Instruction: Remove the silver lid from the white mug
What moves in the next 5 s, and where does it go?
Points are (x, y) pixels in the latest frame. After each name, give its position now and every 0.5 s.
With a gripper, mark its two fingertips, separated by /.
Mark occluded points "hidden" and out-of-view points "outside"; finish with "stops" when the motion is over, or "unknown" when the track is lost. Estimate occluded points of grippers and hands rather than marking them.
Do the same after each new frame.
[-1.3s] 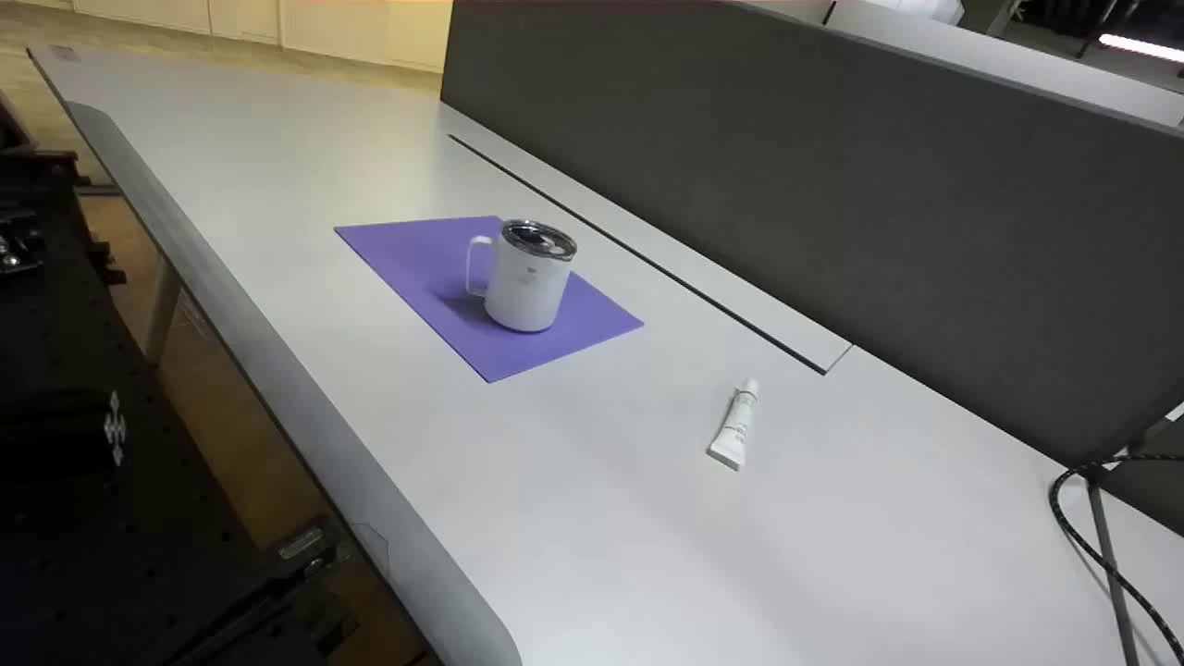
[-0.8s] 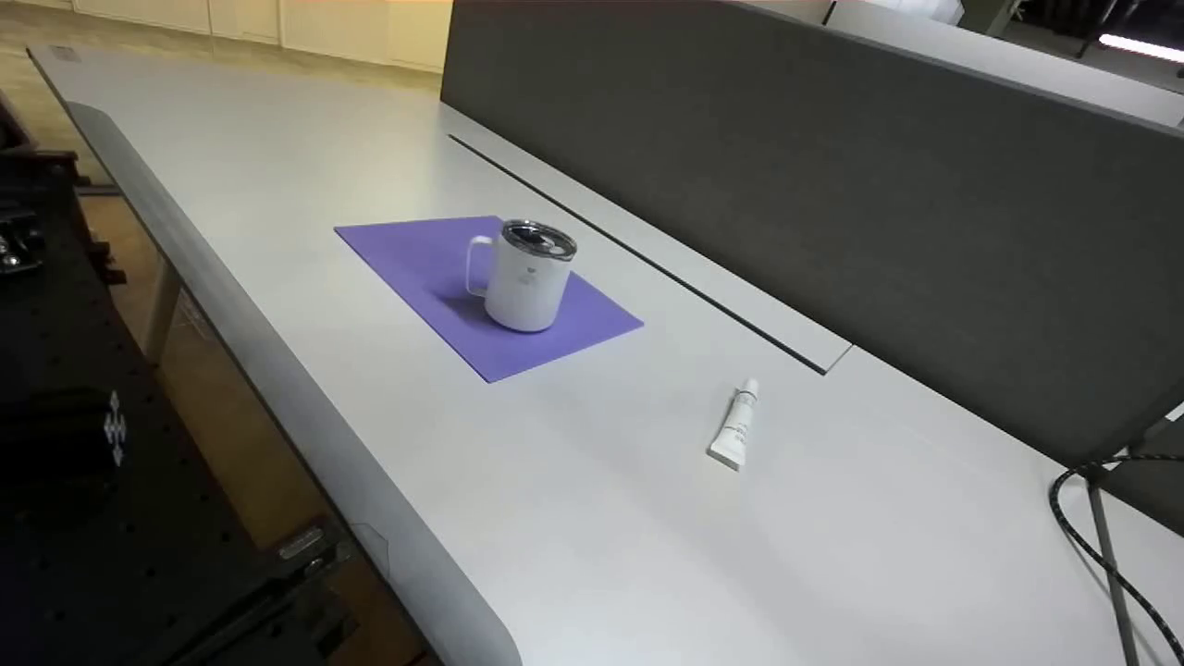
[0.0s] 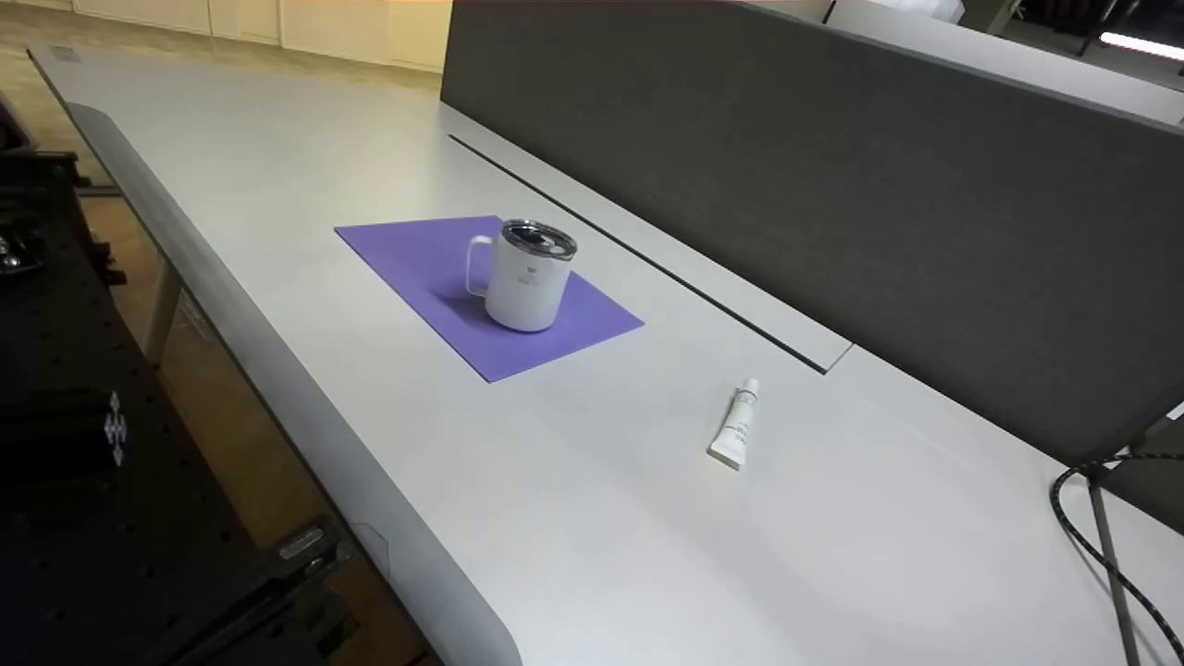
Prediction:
black robot gripper: outside (514, 2)/(520, 6) (527, 9)/(533, 13) (534, 20)/(540, 23) (548, 117)/(552, 120) (549, 191)/(552, 195) (536, 215)/(539, 220) (529, 228)/(533, 234) (529, 234)/(533, 240) (539, 215)/(545, 221) (555, 179)/(567, 186)

